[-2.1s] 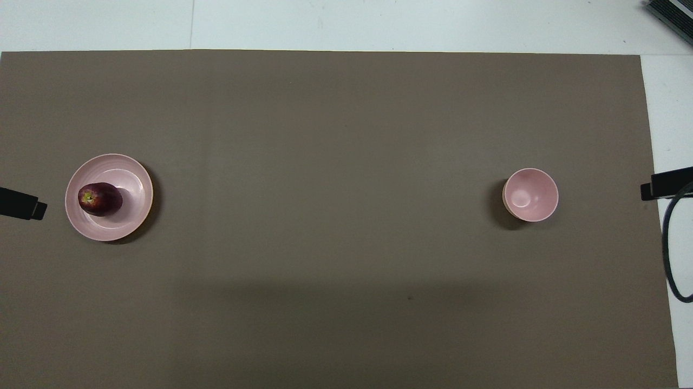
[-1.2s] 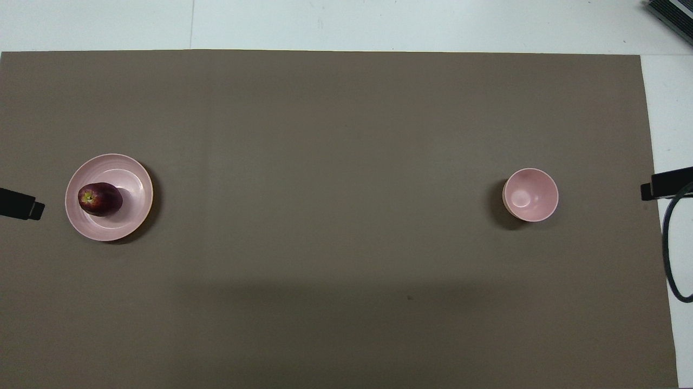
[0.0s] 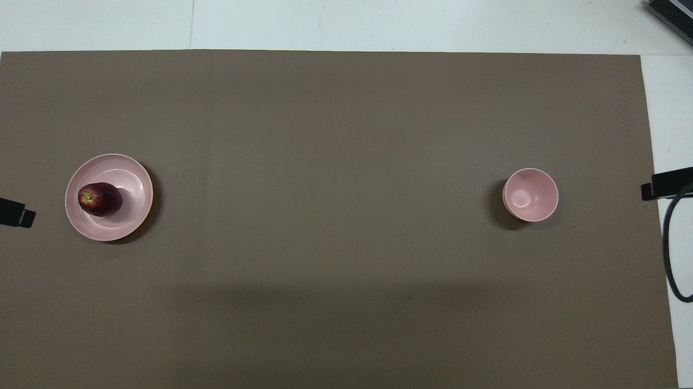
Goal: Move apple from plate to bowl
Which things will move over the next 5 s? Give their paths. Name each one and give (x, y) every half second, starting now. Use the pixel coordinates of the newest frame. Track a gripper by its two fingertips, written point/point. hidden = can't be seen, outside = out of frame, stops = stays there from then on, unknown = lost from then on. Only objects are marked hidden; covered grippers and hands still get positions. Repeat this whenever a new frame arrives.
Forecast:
dark red apple: (100, 199) (100, 199) (100, 199) (100, 199) (100, 199) (100, 199) (105, 198) (131, 200) (203, 210) (263, 207) (293, 192)
robot's left gripper: (25, 219)/outside (39, 219)/outside (70, 206)/(16, 199) (88, 194)/(40, 190) (106, 189)/(63, 187) (112, 195)/(73, 194) (112, 194)/(83, 193) (130, 197)/(100, 194) (212, 206)/(183, 207) (273, 196)/(250, 203) (313, 170)/(294, 183)
robot's right gripper: outside/(648, 193) outside/(648, 193) outside/(648, 193) outside/(648, 193) outside/(648, 193) outside/(648, 193) outside/(648, 193) outside/(648, 193) outside/(641, 194) (612, 194)/(562, 172) (526, 183)/(496, 137)

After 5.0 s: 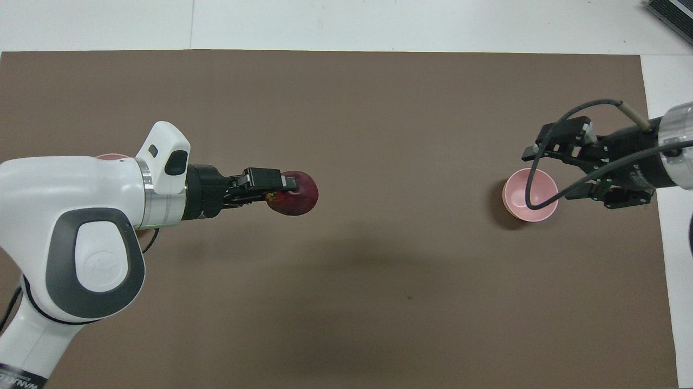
dark red apple: (292, 192) (345, 170) (351, 164) (351, 164) (354, 166) (354, 166) (353, 165) (360, 161) (367, 157) (465, 169) (542, 178)
robot's left gripper: (313, 170)/(293, 184) (341, 157)/(323, 174) (347, 152)/(329, 169) (347, 152)/(329, 169) (351, 156)/(333, 172) (350, 154)/(331, 171) (349, 154)/(331, 170) (349, 151)/(323, 174) (333, 148)/(309, 172) (279, 179)/(246, 191) (178, 180)/(134, 182)
robot's right gripper: (527, 183)/(496, 138) (452, 174)/(436, 118) (408, 200)/(386, 149) (396, 193)/(368, 146) (377, 181)/(350, 135) (366, 184)/(340, 142) (364, 182)/(342, 145) (371, 177)/(349, 140) (429, 171)/(404, 134) (539, 180)/(503, 163) (561, 169)/(525, 167)

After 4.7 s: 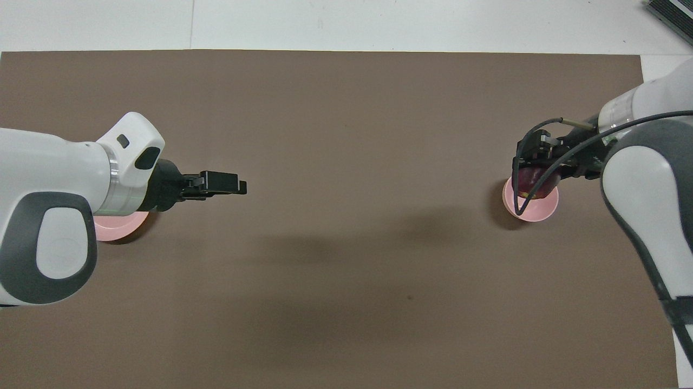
dark red apple: (537, 178) (545, 178) (542, 181) (534, 188) (529, 193) stops
robot's left gripper: (234, 186)/(195, 192) (136, 172)/(88, 173) (59, 174)/outside (44, 188)/outside (42, 190)/outside (38, 192)/outside stops
robot's right gripper: (554, 173)/(518, 164) (562, 174)/(528, 172) (552, 178)/(520, 177) (547, 184)/(516, 183) (544, 189)/(513, 188) (542, 191)/(511, 190) (541, 191)/(511, 190) (541, 192)/(511, 190) (546, 191)/(508, 190) (559, 177)/(519, 175) (618, 171)/(567, 168)

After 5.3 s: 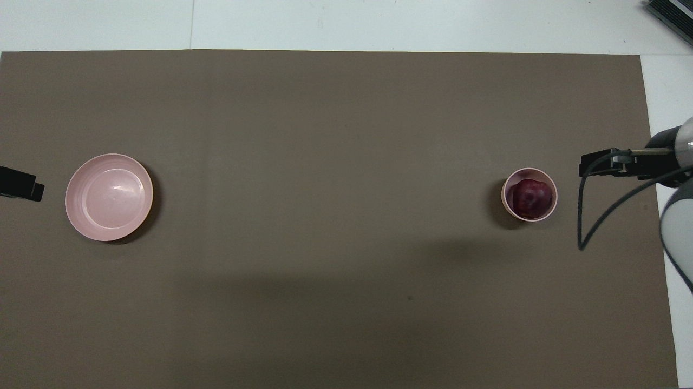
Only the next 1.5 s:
robot's right gripper: (671, 179)/(610, 176) (692, 189)/(627, 185) (691, 187)/(626, 185) outside/(630, 192)

